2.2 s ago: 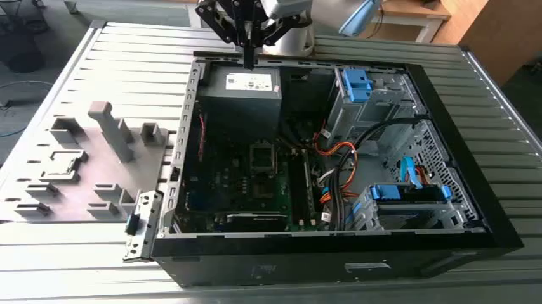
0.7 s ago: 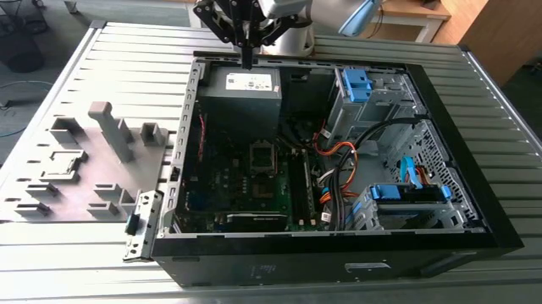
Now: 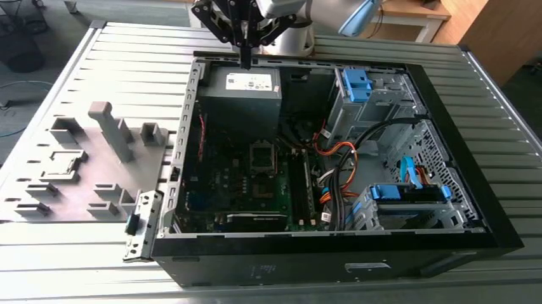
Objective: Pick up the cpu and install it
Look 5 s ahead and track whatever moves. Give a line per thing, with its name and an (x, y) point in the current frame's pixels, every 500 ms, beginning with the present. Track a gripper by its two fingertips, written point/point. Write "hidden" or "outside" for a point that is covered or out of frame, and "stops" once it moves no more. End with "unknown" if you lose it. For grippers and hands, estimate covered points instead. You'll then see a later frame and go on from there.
gripper: (247, 66)/(246, 66) (246, 66)/(245, 66) (244, 66)/(244, 66) (243, 66)/(242, 66) (241, 66)/(241, 66) (239, 66)/(238, 66) (238, 66)/(237, 66) (237, 66)/(236, 66) stops

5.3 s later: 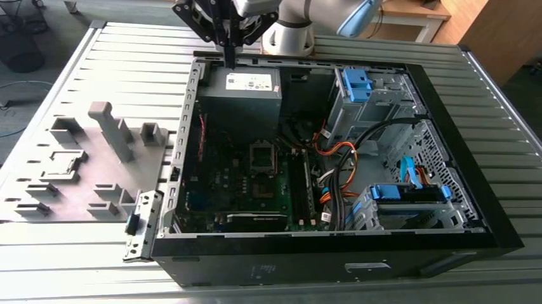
gripper: (232, 66)/(231, 66) (230, 66)/(230, 66) (230, 66)/(230, 66) (230, 66)/(230, 66) (226, 66)/(225, 66) (220, 66)/(219, 66) (214, 66)/(214, 66) (210, 66)/(209, 66) (209, 66)/(208, 66) stops

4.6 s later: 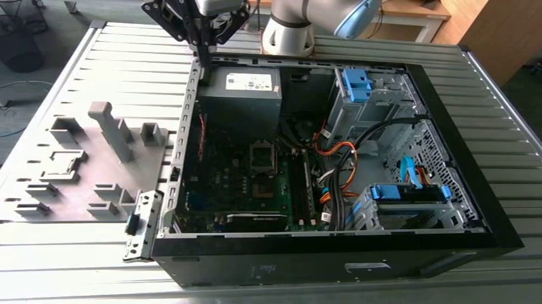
gripper: (207, 66)/(207, 66) (204, 66)/(204, 66) (198, 66)/(198, 66) (195, 66)/(195, 66) (193, 66)/(192, 66) (191, 66)/(190, 66) (190, 66)/(190, 66) stops

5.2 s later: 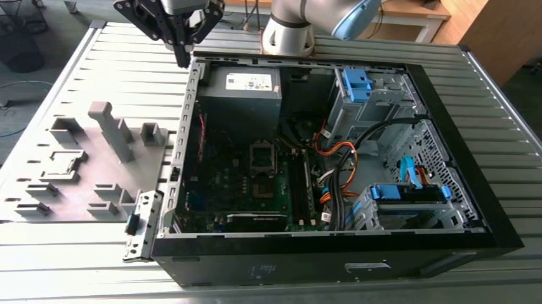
gripper: (186, 66)/(185, 66) (185, 66)/(184, 66) (183, 66)/(183, 66) (182, 66)/(182, 66) (181, 66)/(181, 66) (180, 66)/(180, 66) (179, 66)/(179, 66) (178, 66)/(177, 66) (177, 66)/(176, 66) stops

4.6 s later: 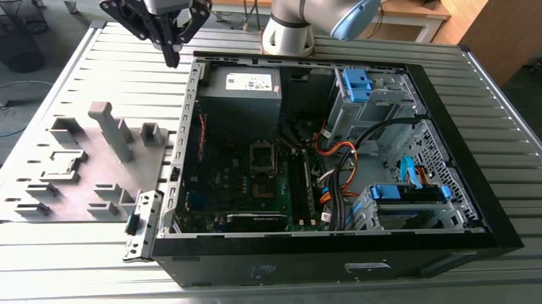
gripper: (174, 66)/(174, 66) (172, 67)/(171, 67) (168, 67)/(168, 67) (163, 67)/(163, 67) (157, 68)/(157, 68) (151, 68)/(151, 68) (150, 68)/(150, 68) (150, 68)/(149, 68) (149, 68)/(149, 68) (146, 69)/(145, 69) (139, 69)/(138, 69)

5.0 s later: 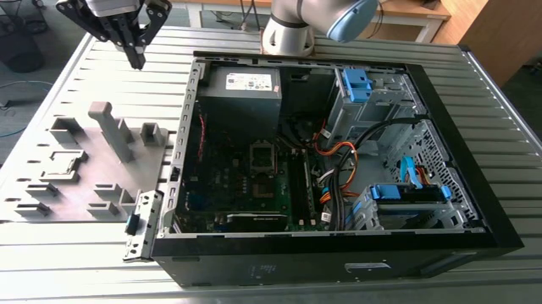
gripper: (139, 69)/(138, 69) (130, 70)/(130, 70) (121, 70)/(121, 70) (110, 73)/(109, 73) (99, 76)/(99, 76) (90, 79)/(90, 79) (80, 82)/(79, 82) (72, 86)/(72, 86) (70, 92)/(69, 92) (68, 98)/(68, 98) (67, 105)/(66, 105)

